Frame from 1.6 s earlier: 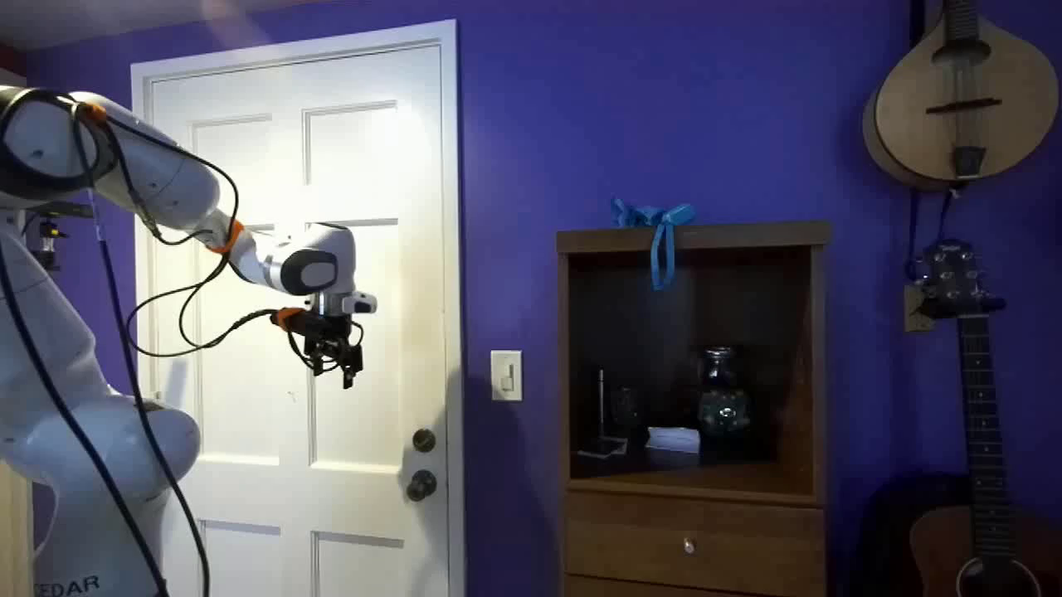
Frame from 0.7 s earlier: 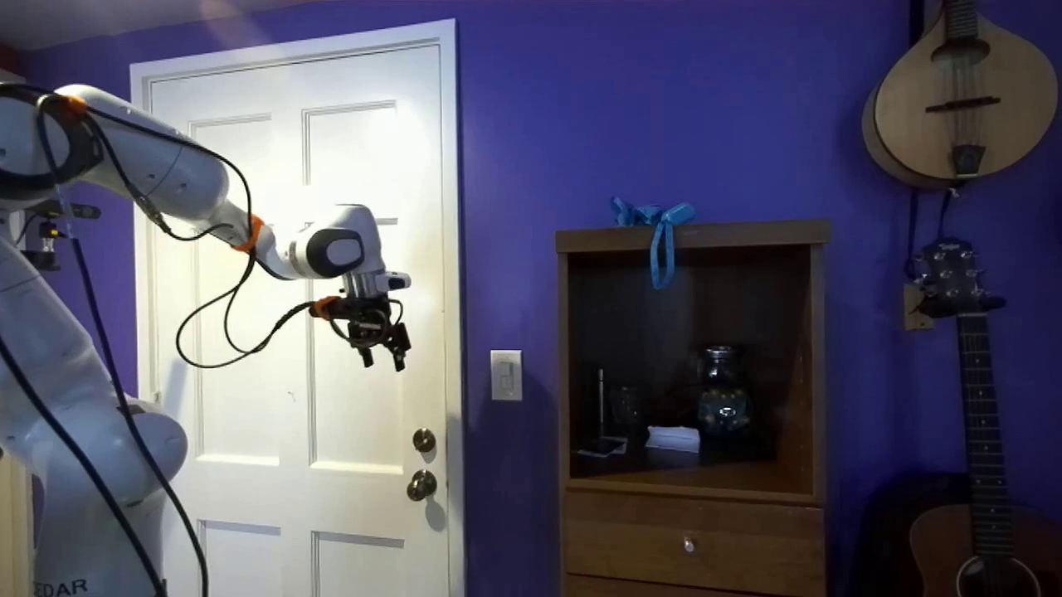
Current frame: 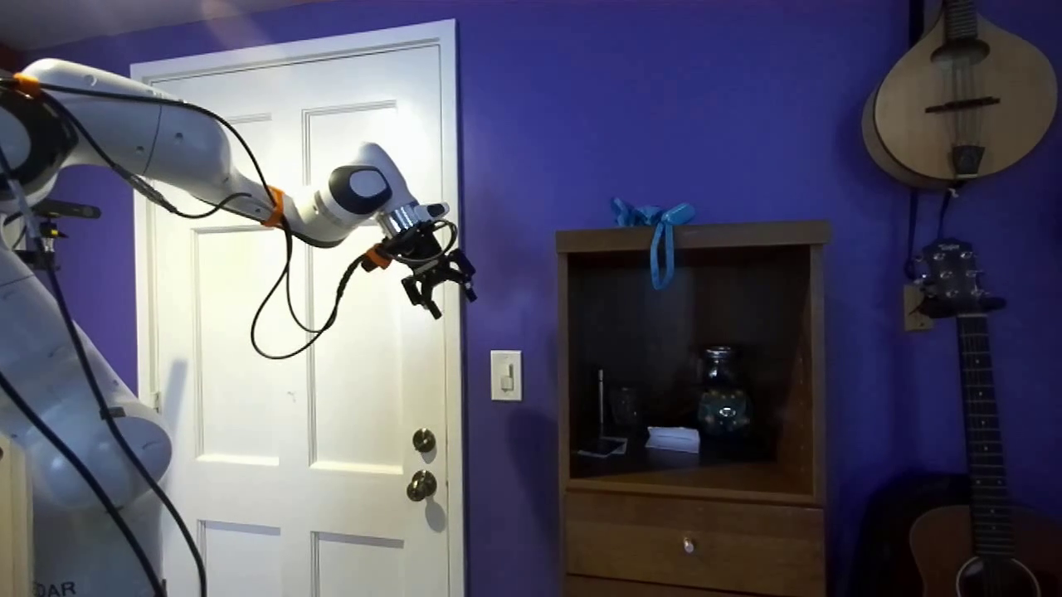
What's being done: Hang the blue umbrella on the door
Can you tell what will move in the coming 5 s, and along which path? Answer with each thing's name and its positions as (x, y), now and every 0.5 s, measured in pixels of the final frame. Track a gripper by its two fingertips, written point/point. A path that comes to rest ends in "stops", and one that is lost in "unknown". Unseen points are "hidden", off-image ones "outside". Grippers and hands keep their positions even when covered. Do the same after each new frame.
gripper: (474, 300)/(442, 317) (474, 296)/(442, 313) (510, 236)/(477, 259) (548, 196)/(515, 220) (553, 192)/(520, 217) (589, 182)/(553, 212) (615, 171)/(578, 203) (618, 172)/(581, 205) (653, 183)/(613, 218) (665, 199)/(623, 229) (658, 223)/(636, 238)

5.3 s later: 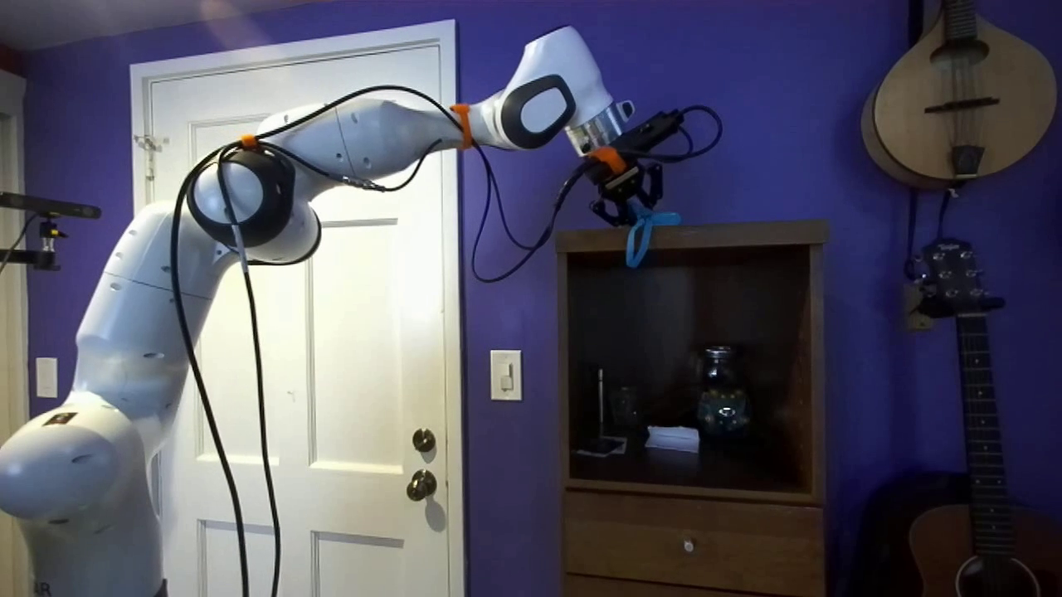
blue umbrella: (644, 217) (638, 217) (626, 212) (622, 211) (622, 214) (622, 214) (622, 215) (621, 216) (615, 216) (602, 215) (582, 211)
gripper: (655, 225)/(639, 236) (642, 226)/(627, 235) (634, 221)/(617, 229) (633, 221)/(614, 229) (651, 210)/(611, 228) (662, 193)/(611, 217) (663, 207)/(616, 228) (645, 217)/(602, 234) (645, 232)/(605, 246) (620, 244)/(595, 251) (599, 246)/(581, 250)

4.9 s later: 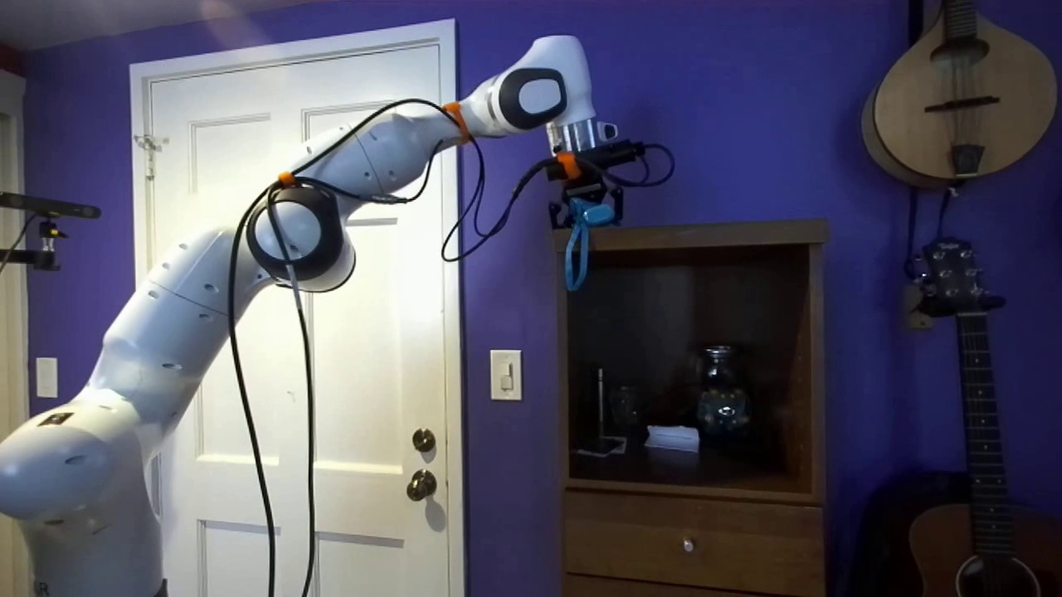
blue umbrella: (587, 212) (566, 208) (544, 204) (520, 195) (495, 198) (478, 207) (473, 215) (458, 222) (445, 230) (441, 239) (439, 221)
gripper: (606, 245)/(584, 250) (575, 248)/(571, 248) (555, 238)/(554, 238) (532, 225)/(532, 225) (503, 226)/(503, 226) (474, 243)/(474, 243) (474, 247)/(474, 247) (450, 249)/(450, 249) (430, 248)/(430, 248) (429, 266)/(429, 266) (436, 255)/(436, 255)

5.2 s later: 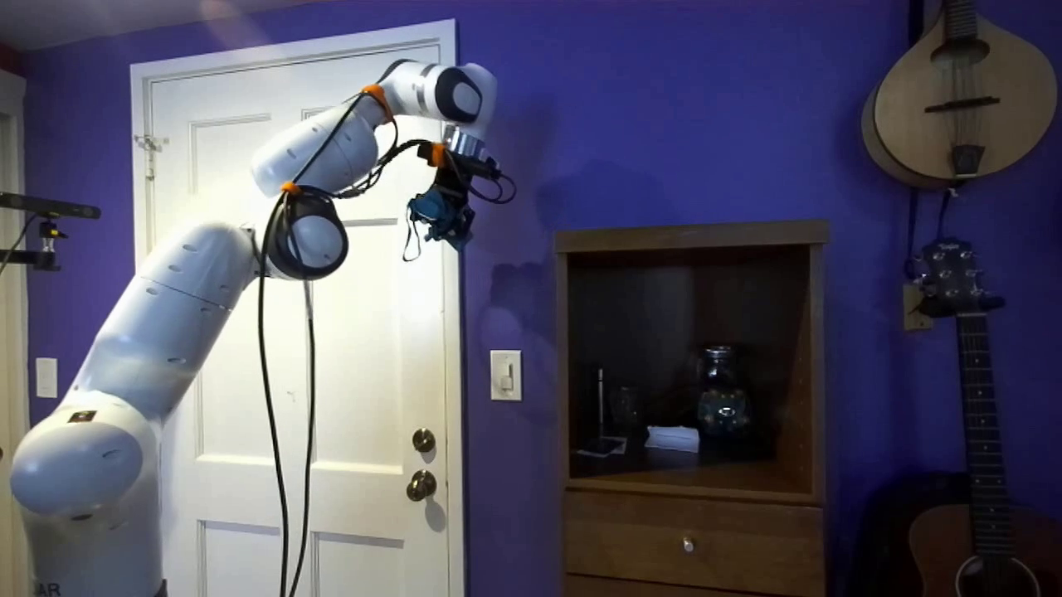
blue umbrella: (438, 214) (421, 205) (416, 200) (414, 200) (416, 208) (408, 204) (399, 205) (397, 222) (411, 255) (423, 278) (420, 284)
gripper: (436, 246)/(436, 246) (426, 239)/(426, 239) (424, 235)/(424, 235) (423, 234)/(423, 234) (423, 243)/(423, 243) (427, 234)/(427, 234) (419, 227)/(419, 227) (423, 243)/(423, 243) (440, 277)/(440, 277) (449, 294)/(449, 294) (448, 295)/(448, 295)

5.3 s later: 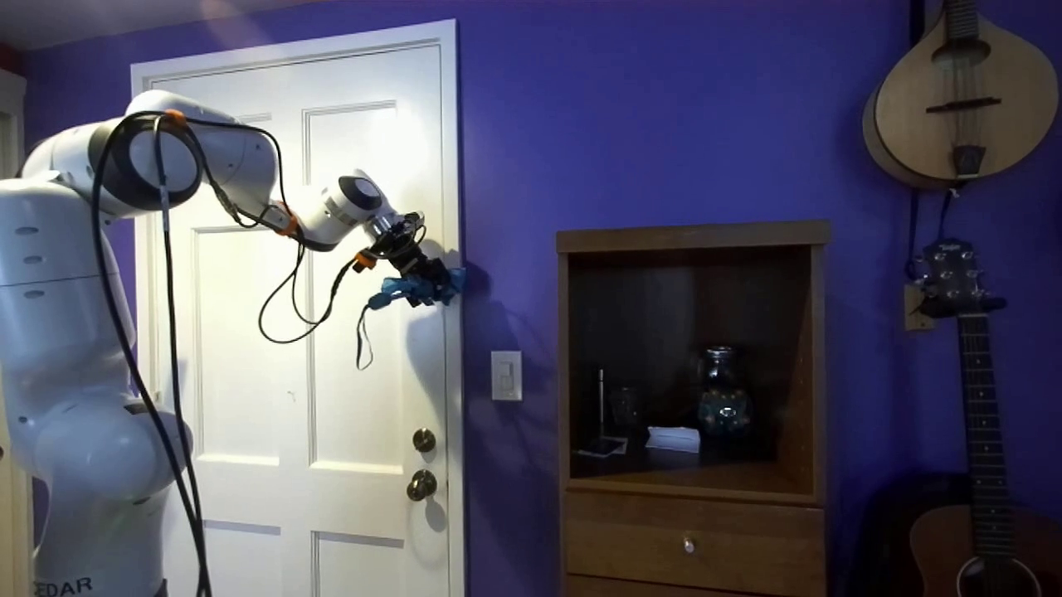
blue umbrella: (418, 289) (410, 321) (407, 333) (407, 338) (407, 343) (399, 352) (387, 352) (374, 351) (362, 350) (349, 348) (340, 345)
gripper: (443, 304)/(443, 304) (435, 338)/(435, 338) (433, 349)/(433, 349) (434, 351)/(434, 351) (433, 360)/(433, 360) (420, 367)/(420, 367) (400, 368)/(400, 368) (397, 368)/(397, 368) (381, 370)/(381, 370) (362, 365)/(362, 365) (358, 358)/(358, 358)

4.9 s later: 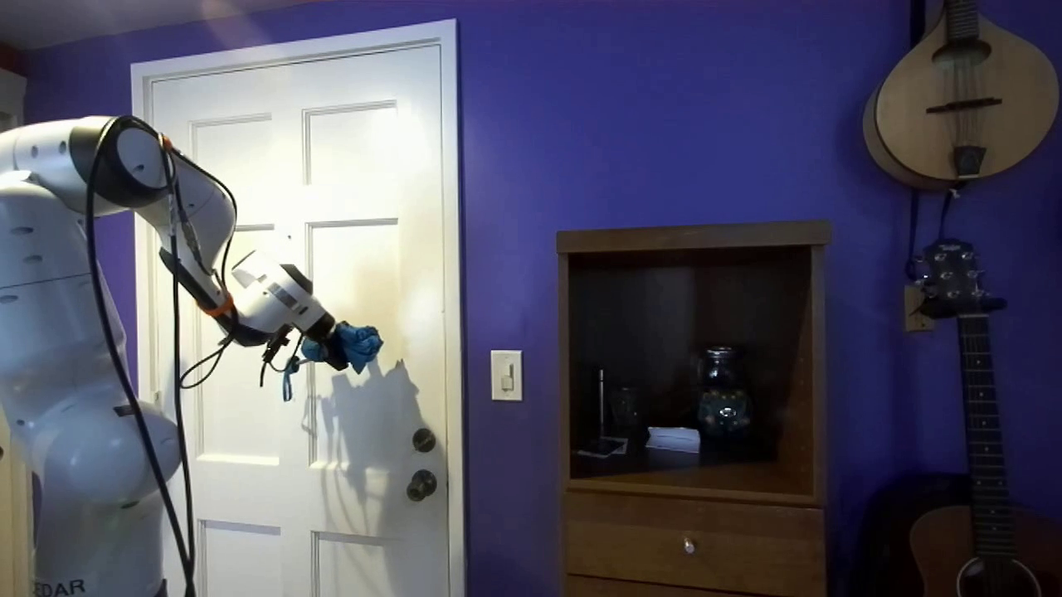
blue umbrella: (340, 347) (340, 341) (340, 342) (341, 350) (344, 362) (346, 370) (347, 378) (349, 385) (355, 407) (293, 457) (206, 481)
gripper: (358, 361)/(358, 361) (358, 351)/(358, 351) (356, 353)/(356, 353) (360, 356)/(360, 356) (367, 367)/(367, 367) (369, 382)/(369, 382) (370, 390)/(370, 390) (369, 397)/(369, 397) (366, 401)/(371, 391) stops

